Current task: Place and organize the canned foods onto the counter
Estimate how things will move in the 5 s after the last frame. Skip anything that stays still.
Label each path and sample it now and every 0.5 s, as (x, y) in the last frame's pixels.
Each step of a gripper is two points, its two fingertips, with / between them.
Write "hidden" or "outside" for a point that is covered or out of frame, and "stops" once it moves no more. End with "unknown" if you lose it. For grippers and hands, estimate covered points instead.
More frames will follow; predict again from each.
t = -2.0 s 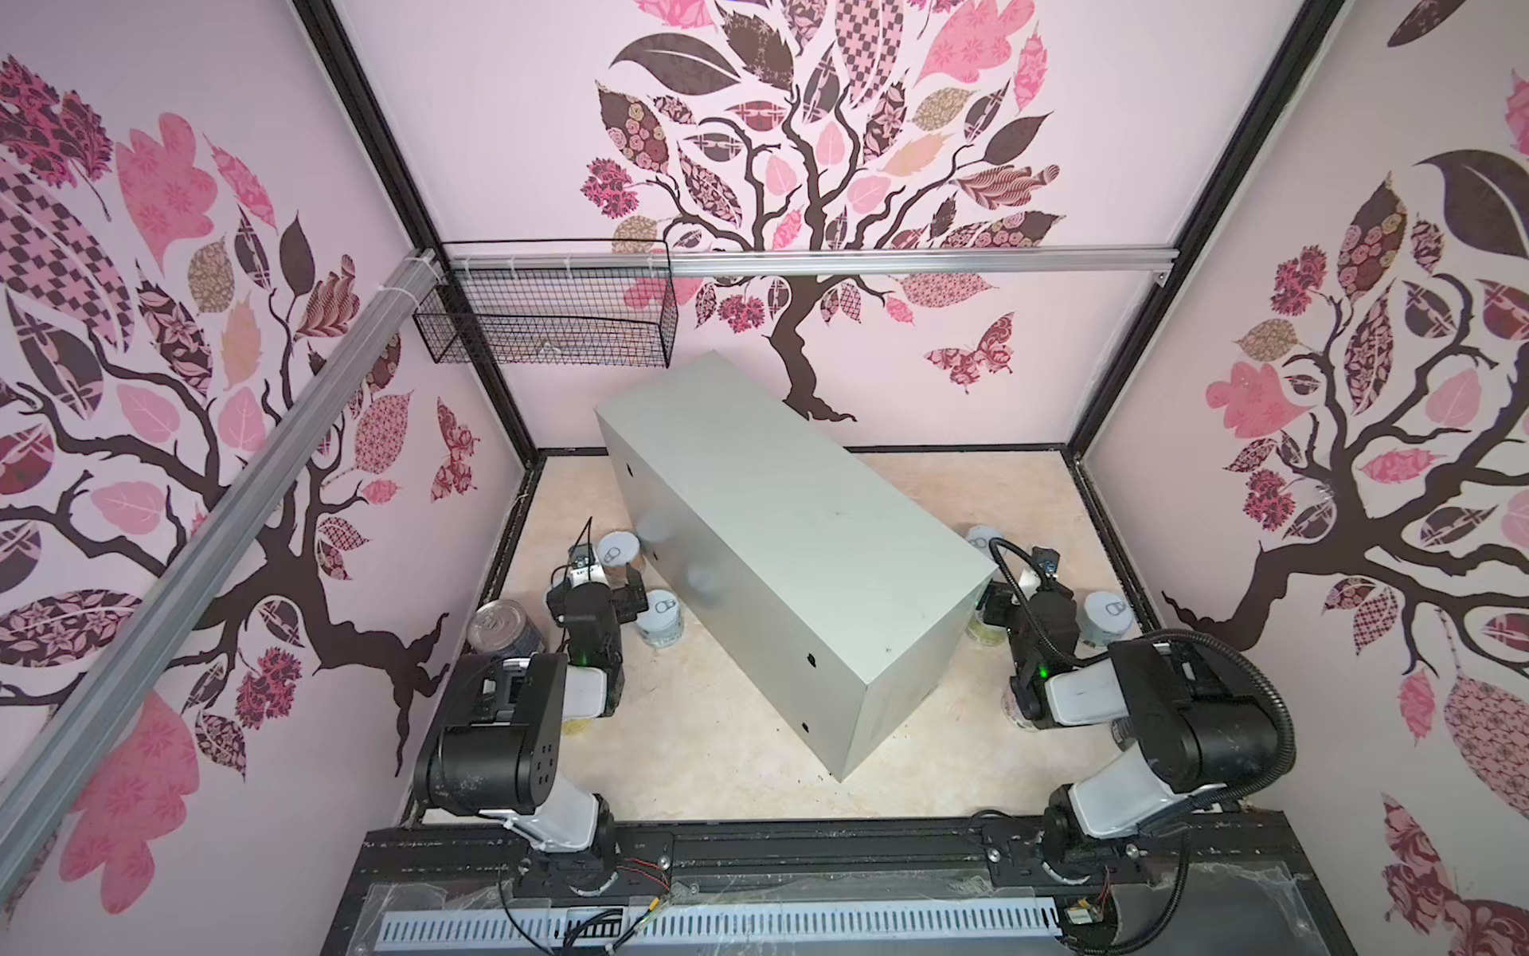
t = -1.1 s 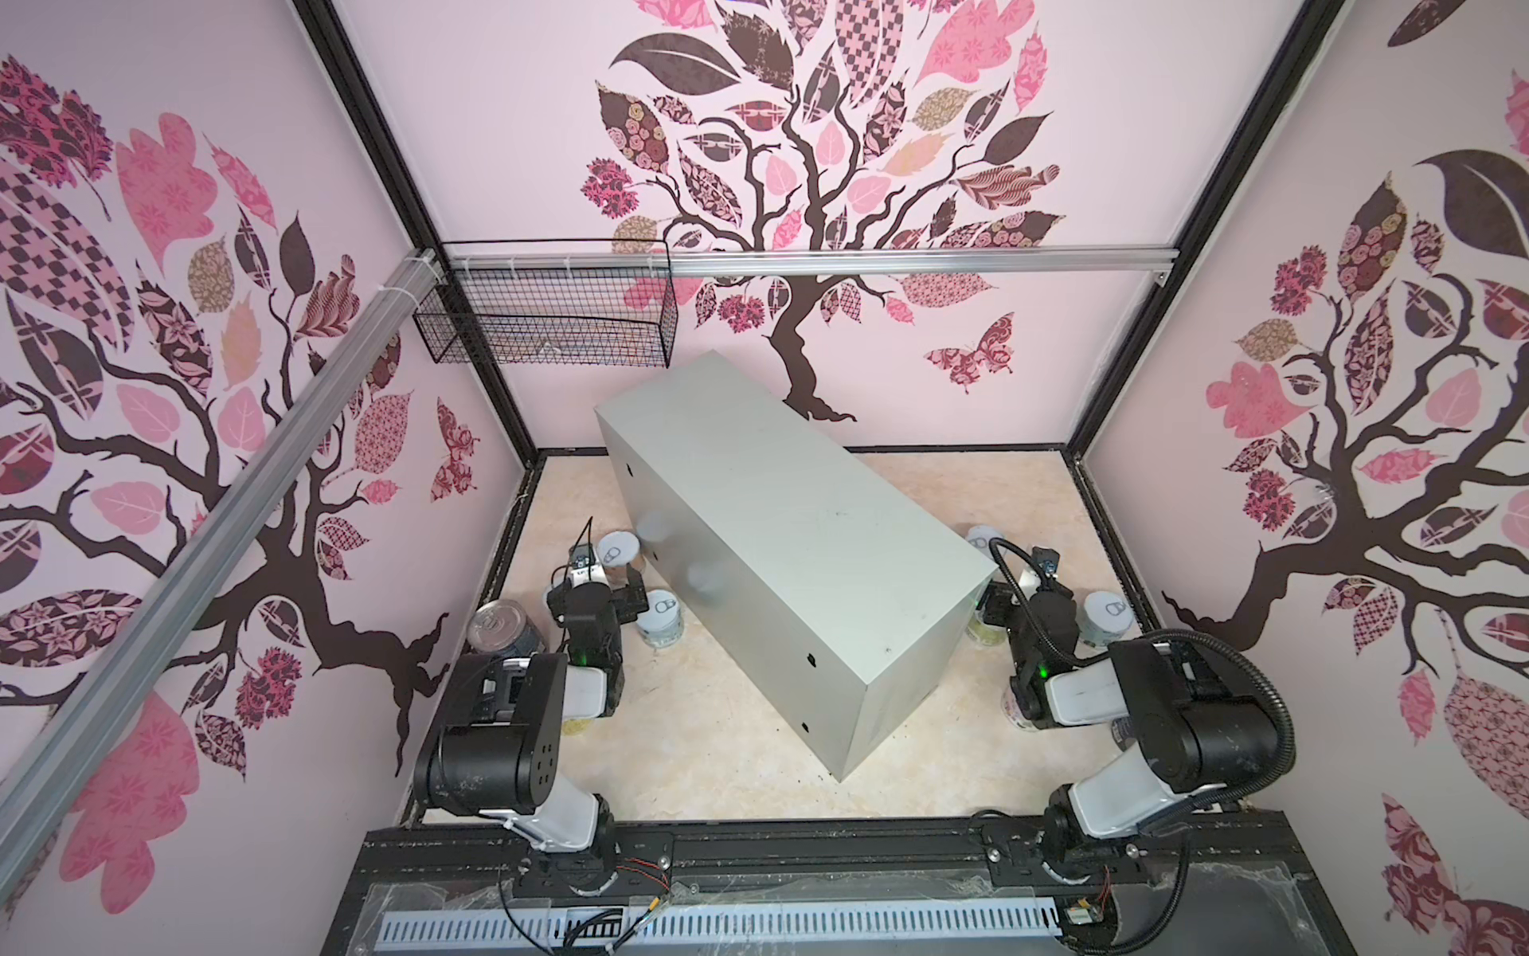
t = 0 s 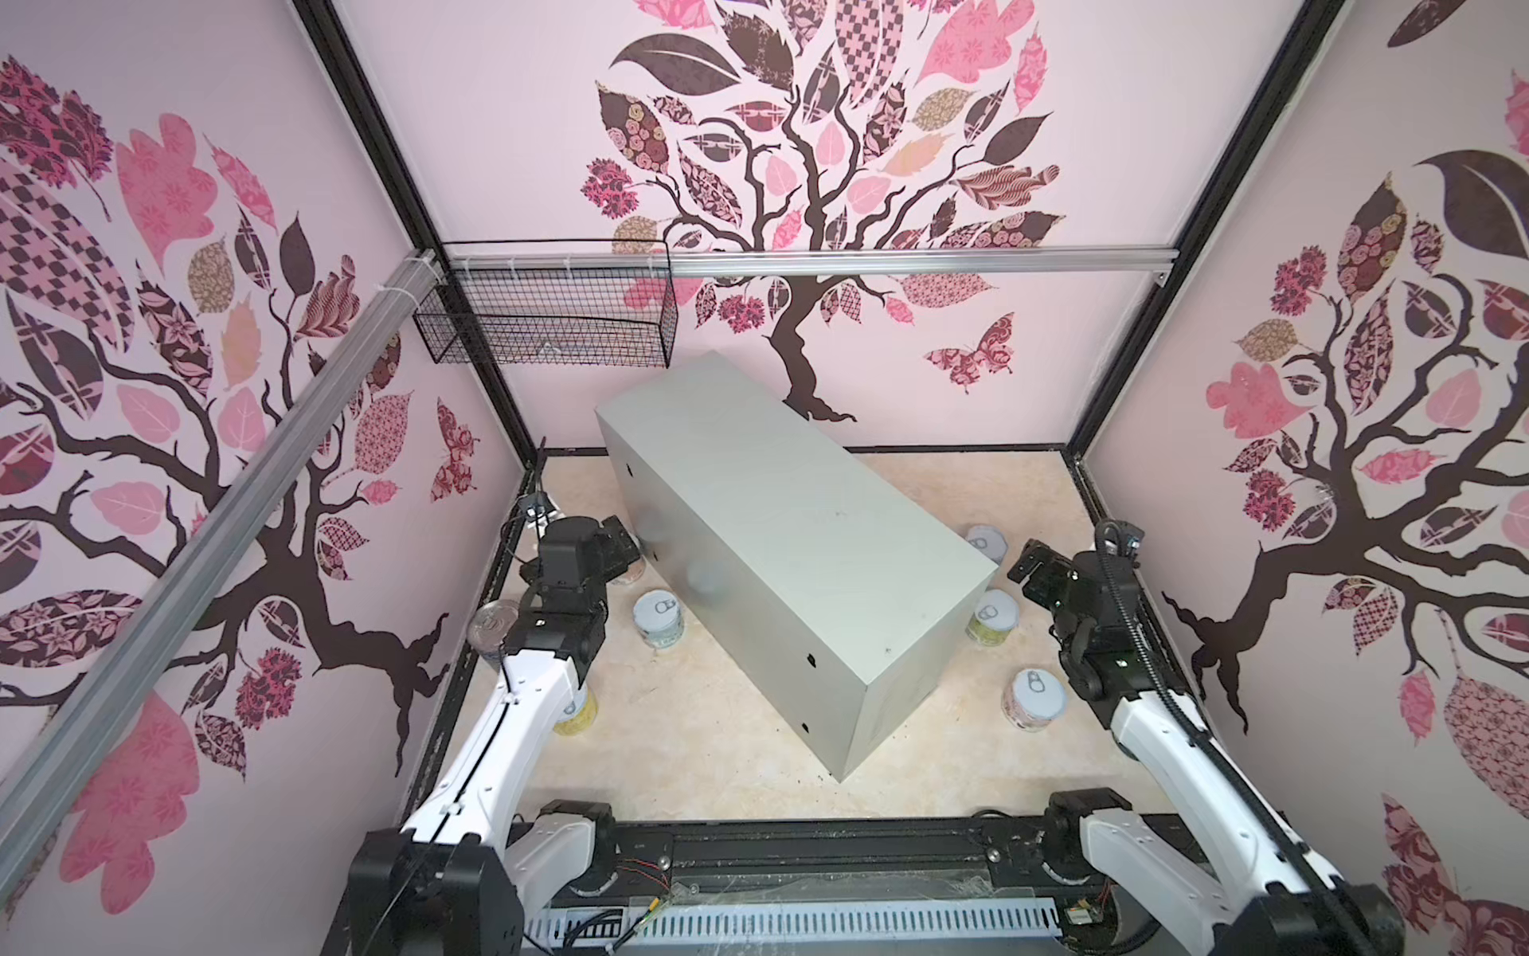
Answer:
dark navy tall can: (1140, 731) hidden (1140, 731) (1140, 731) (1140, 731) (1140, 731) (1140, 731) (1141, 731) (1131, 714) (1102, 659) (1073, 576)
robot's left gripper: (554, 551)/(612, 521) (577, 605)/(636, 573) (605, 633)/(660, 604) (648, 632)/(707, 617) (658, 633)/(715, 621) (661, 634)/(718, 623) (671, 638)/(728, 629) (674, 640)/(731, 632) (674, 640)/(731, 633) (665, 624)/(725, 620) (656, 619)/(717, 620)
robot's right gripper: (1030, 542)/(1087, 575) (1047, 581)/(1103, 622) (1124, 647)/(1172, 711) (1147, 675)/(1188, 745) (1155, 691)/(1189, 761) (1150, 688)/(1183, 755) (1154, 694)/(1187, 759) (1161, 701)/(1193, 758) (1154, 690)/(1188, 737) (1098, 637)/(1141, 675) (1073, 532)/(1124, 558)

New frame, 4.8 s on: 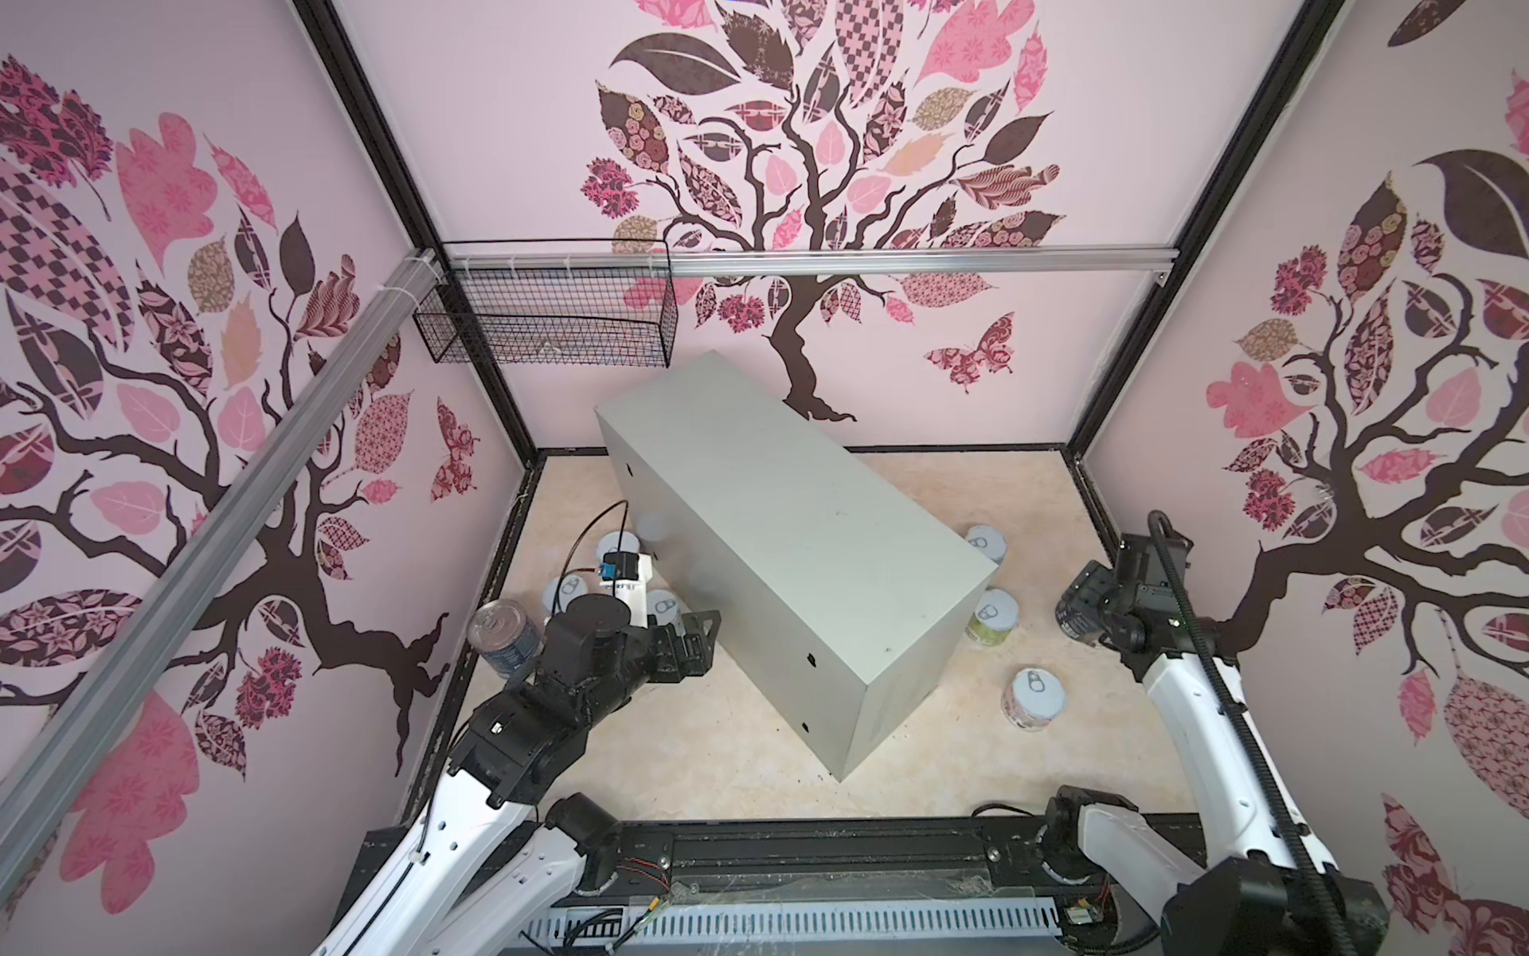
dark navy tall can: (1089, 612) (1048, 522) (1020, 472) (941, 464) (859, 487) (802, 507) (788, 500) stops
robot's left gripper: (659, 619)/(720, 618) (652, 613)/(715, 618) (652, 619)/(714, 626) (660, 616)/(722, 627) (652, 615)/(714, 627) (651, 615)/(713, 628) (646, 603)/(711, 618) (645, 578)/(710, 602) (663, 537)/(728, 574) (704, 498)/(765, 537) (740, 483)/(797, 519)
robot's right gripper: (1084, 582)/(1132, 614) (1046, 486)/(1101, 502) (1010, 441)/(1071, 441) (915, 447)/(972, 430) (837, 472)/(890, 442) (774, 510)/(822, 471) (758, 502)/(805, 463) (736, 497)/(798, 445) (746, 469)/(811, 420) (875, 490)/(937, 441) (912, 547)/(969, 504)

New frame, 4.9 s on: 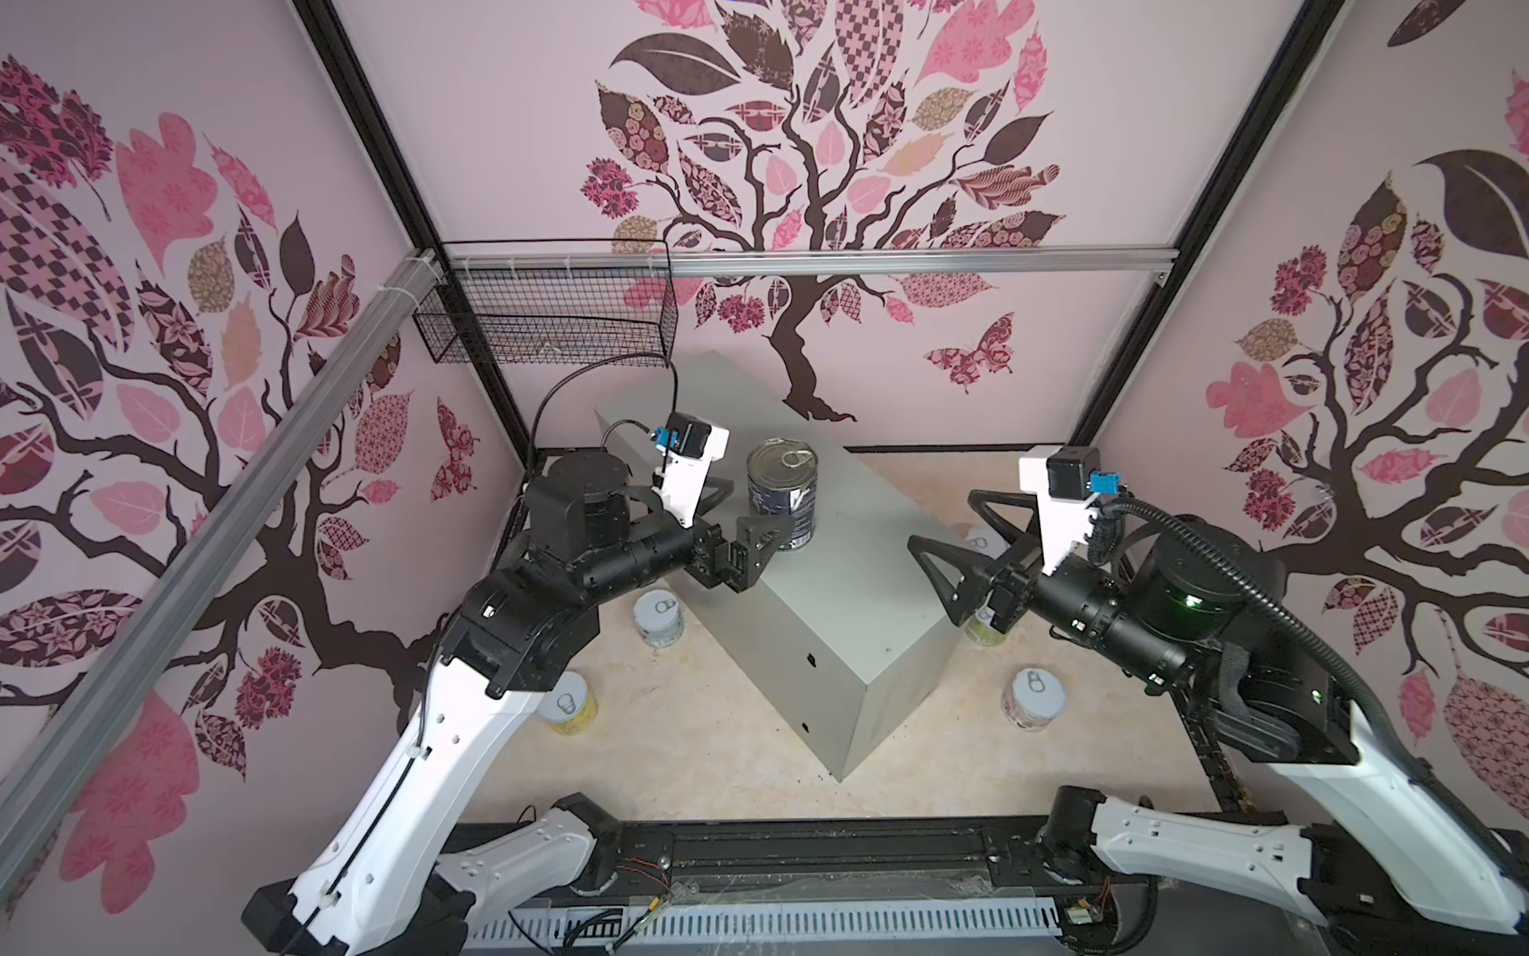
dark navy tall can: (781, 495) (784, 495) (786, 493) (785, 482) (777, 465) (745, 425) (725, 377) (718, 355) stops
robot's left gripper: (735, 486)/(792, 523) (758, 475)/(813, 509) (770, 471)/(819, 500) (770, 464)/(813, 490) (760, 445)/(806, 468) (720, 408)/(768, 422) (686, 361)/(733, 368) (691, 339)/(736, 344) (688, 334)/(733, 340) (685, 332)/(730, 338) (667, 297)/(729, 306)
robot's right gripper: (909, 539)/(968, 496) (909, 565)/(966, 522) (911, 573)/(968, 530) (912, 579)/(969, 536) (904, 588)/(961, 546) (862, 596)/(915, 551) (838, 590)/(890, 542) (833, 592)/(884, 543) (838, 596)/(888, 546) stops

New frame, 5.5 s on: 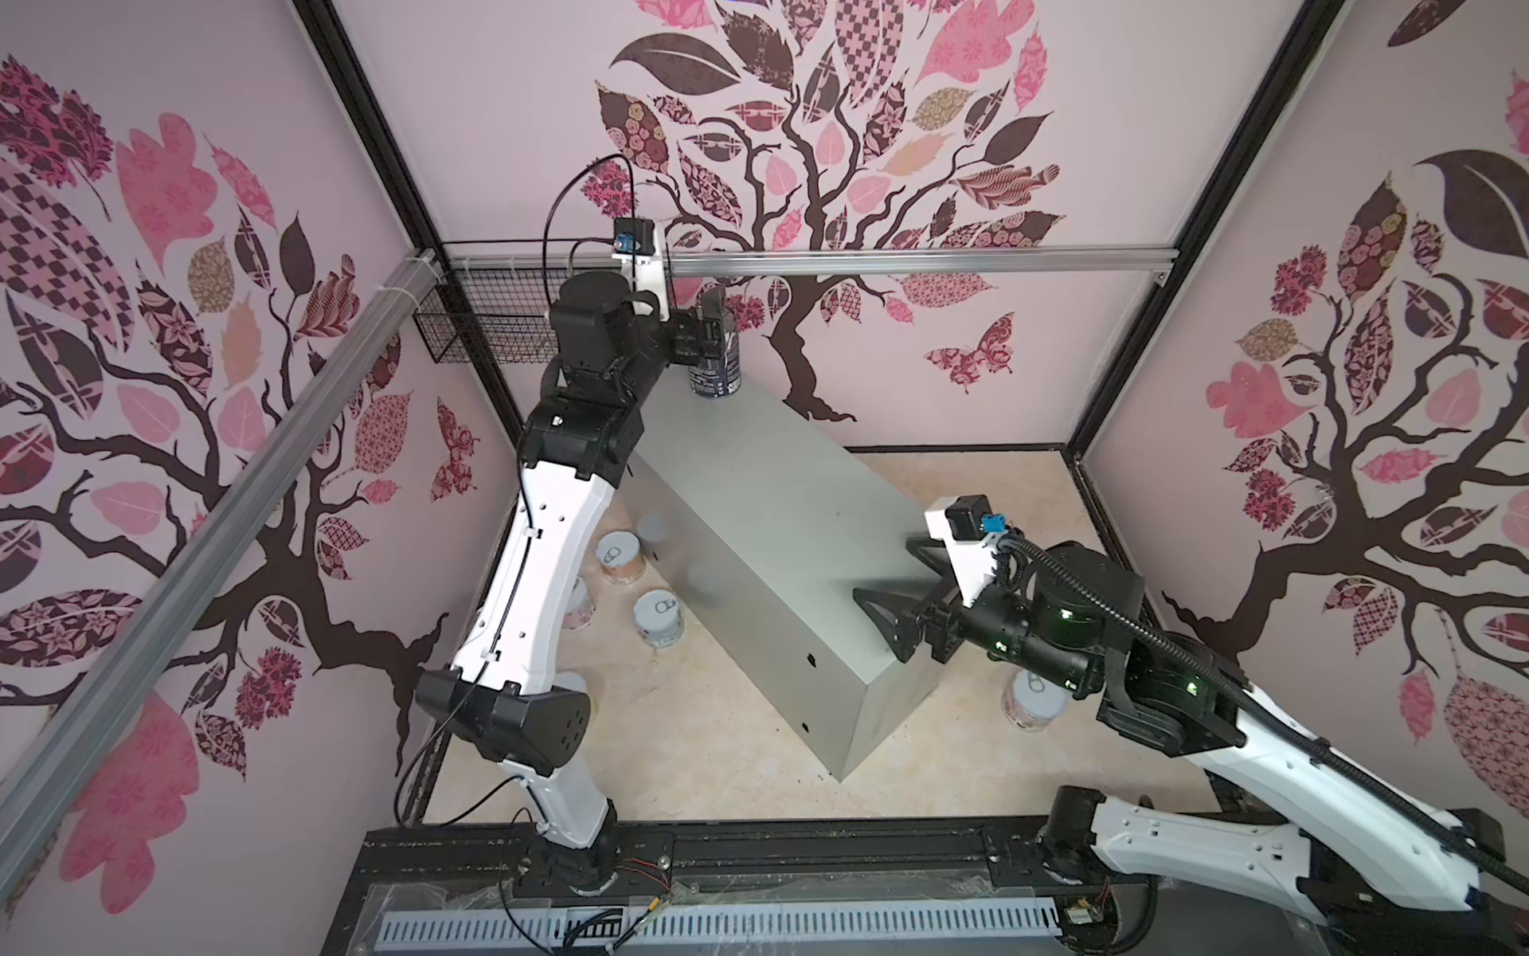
robot's left gripper: (641, 281)/(715, 289) (570, 345)/(654, 339) (511, 488)/(589, 462) (463, 591)/(523, 542) (456, 638)/(504, 588) (466, 651)/(510, 603) (463, 650)/(504, 601) (465, 647)/(507, 599) (474, 645)/(517, 596) (478, 653)/(521, 606) (480, 661)/(520, 613)
robot's right gripper: (854, 593)/(906, 545) (906, 529)/(972, 495) (1021, 444)/(1085, 463) (991, 509)/(1035, 542) (979, 537)/(1019, 572) (975, 541)/(1013, 574) (974, 533)/(1010, 565) stops

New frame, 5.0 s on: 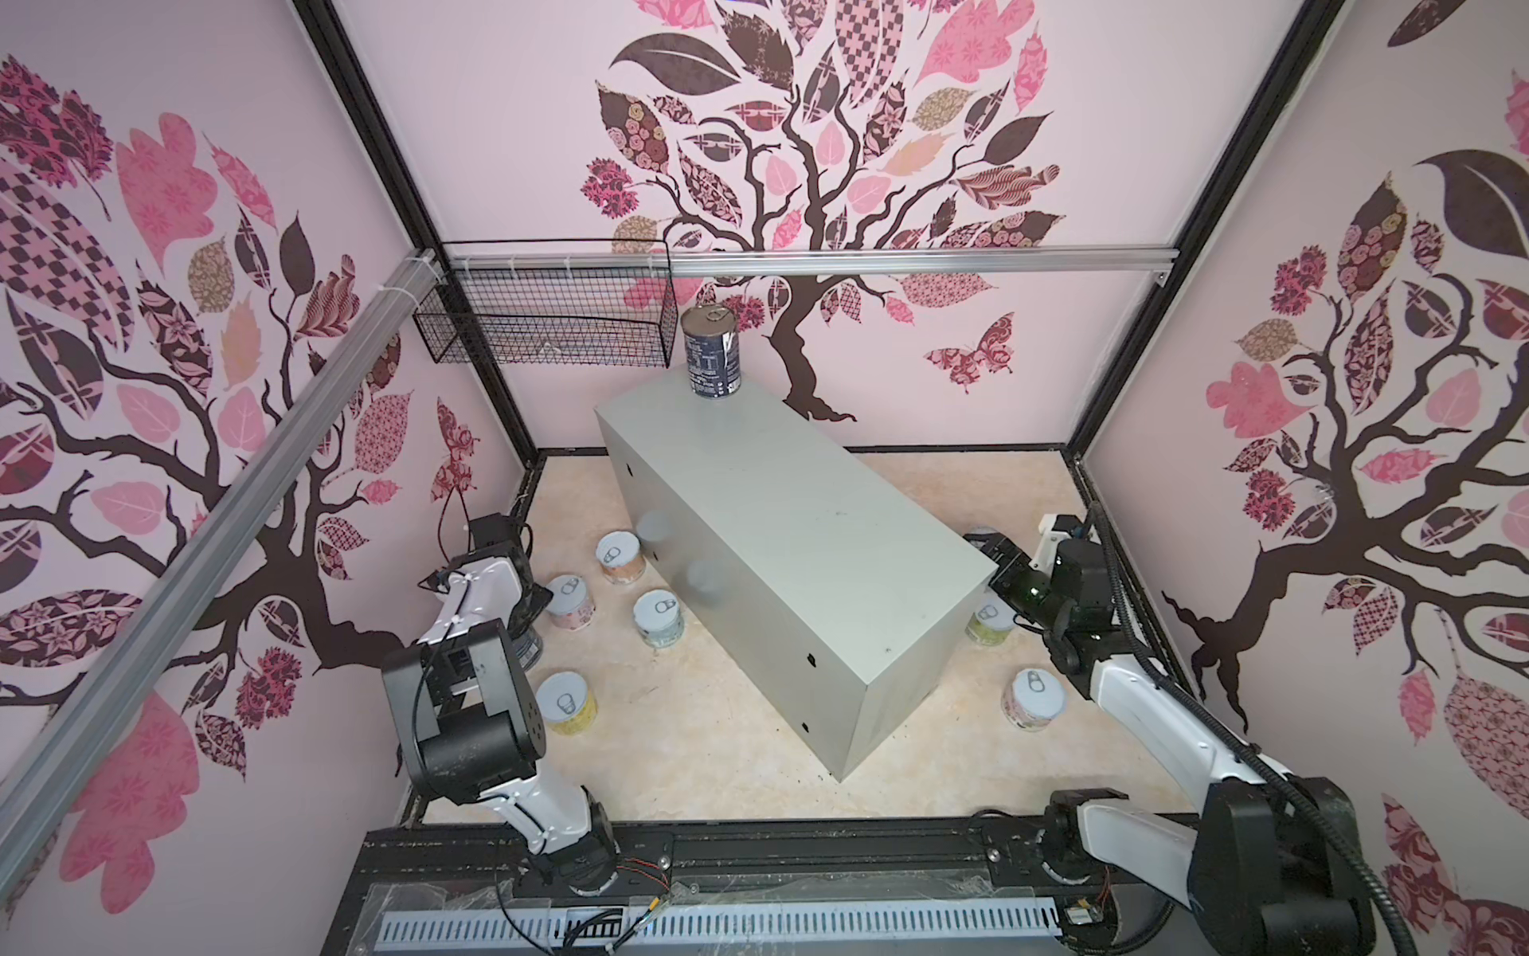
blue tall can with silver lid: (506, 638) (506, 638) (506, 638) (509, 626) (511, 612) (528, 534) (557, 465) (631, 427) (684, 426) (697, 430) (701, 428)
robot's left gripper: (480, 661)/(520, 613) (481, 665)/(517, 616) (482, 663)/(514, 619) (483, 668)/(518, 623) (482, 632)/(525, 589) (489, 546)/(540, 509) (515, 468)/(578, 445) (573, 410)/(641, 406) (648, 417)/(711, 426) stops
robot's right gripper: (965, 537)/(998, 568) (963, 539)/(996, 570) (963, 539)/(995, 570) (961, 540)/(993, 570) (961, 535)/(995, 563) (964, 539)/(1000, 565) (966, 547)/(1007, 572) (981, 543)/(1029, 567) stops

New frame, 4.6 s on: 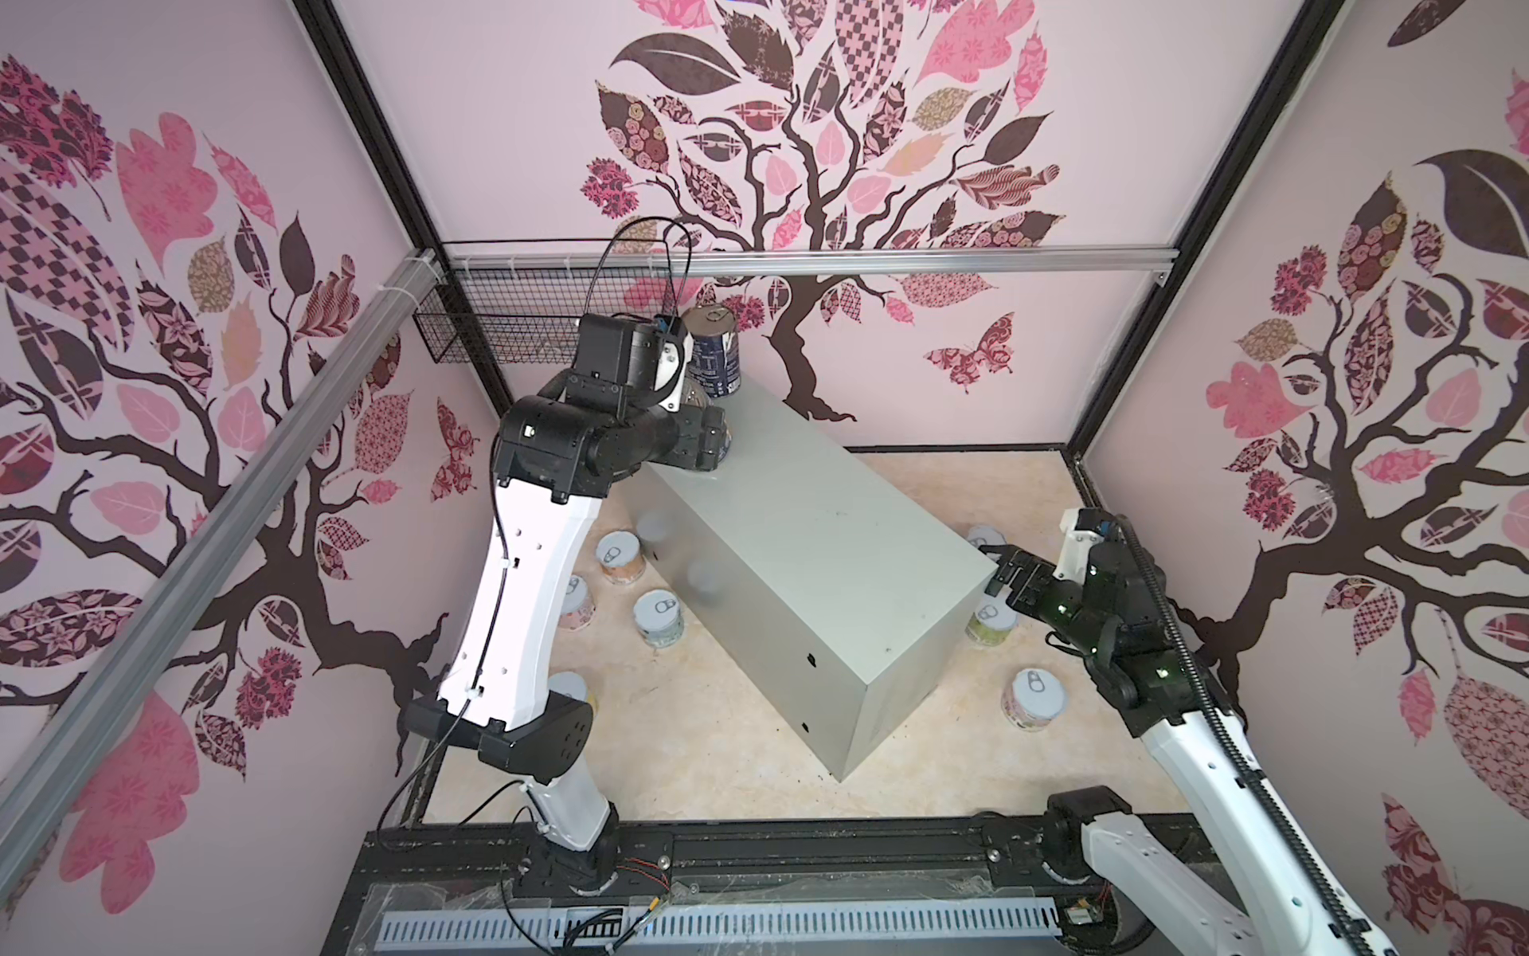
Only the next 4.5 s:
blue tall can with silver lid: (698, 430) (702, 428) (704, 418) (705, 413) (697, 411) (685, 405) (670, 389) (671, 378) (664, 378) (658, 378)
robot's left gripper: (652, 418)/(715, 430) (658, 412)/(724, 426) (654, 373)/(728, 388) (661, 383)/(733, 397) (670, 387)/(732, 399) (641, 382)/(701, 391) (635, 360)/(695, 366) (629, 355)/(688, 360) (618, 357)/(684, 362) (596, 356)/(671, 358)

